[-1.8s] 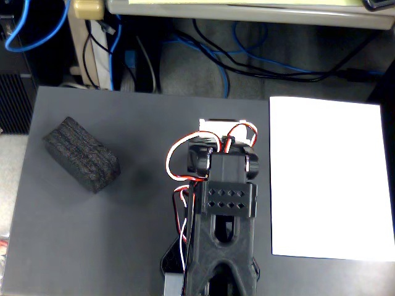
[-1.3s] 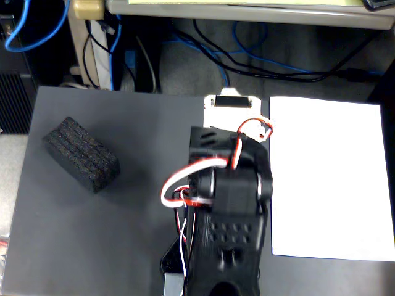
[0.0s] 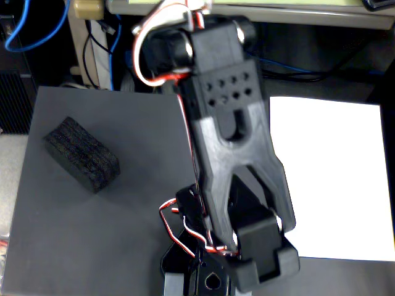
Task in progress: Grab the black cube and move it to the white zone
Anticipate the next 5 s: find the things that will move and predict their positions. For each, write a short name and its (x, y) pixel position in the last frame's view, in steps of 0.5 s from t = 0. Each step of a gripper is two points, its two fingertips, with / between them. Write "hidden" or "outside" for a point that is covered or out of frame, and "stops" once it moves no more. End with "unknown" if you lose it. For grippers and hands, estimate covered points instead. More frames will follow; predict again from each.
black foam cube: (82, 154) (82, 154) (82, 154) (82, 154) (82, 154) (82, 154) (82, 154) (82, 154) (66, 138) (46, 119) (115, 49)
white robot gripper: (164, 25)/(170, 27) (106, 62)/(120, 57) (51, 101)/(122, 58) (48, 122)/(118, 78) (46, 143)/(114, 97) (28, 165)/(95, 117) (35, 151)/(103, 112) (50, 167)/(115, 130) (41, 149)/(96, 124) (25, 120)/(70, 109) outside

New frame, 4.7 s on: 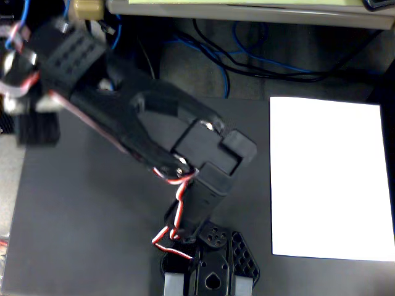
black foam cube: (38, 111) (167, 7) hidden (368, 141) (361, 159) (355, 170) (348, 174) stops
white robot gripper: (19, 109)/(59, 104) outside (340, 92)/(343, 71) (359, 139)/(369, 116) (352, 166)/(364, 133) (349, 181)/(361, 143) (353, 179)/(362, 142) outside outside (240, 68)/(238, 80) (235, 86)/(233, 97)

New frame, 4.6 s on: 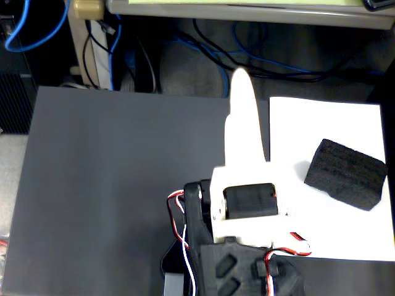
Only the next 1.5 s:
white robot gripper: (240, 68)/(238, 80) (233, 91)/(232, 101) (226, 114)/(226, 121) (222, 127)/(222, 134)

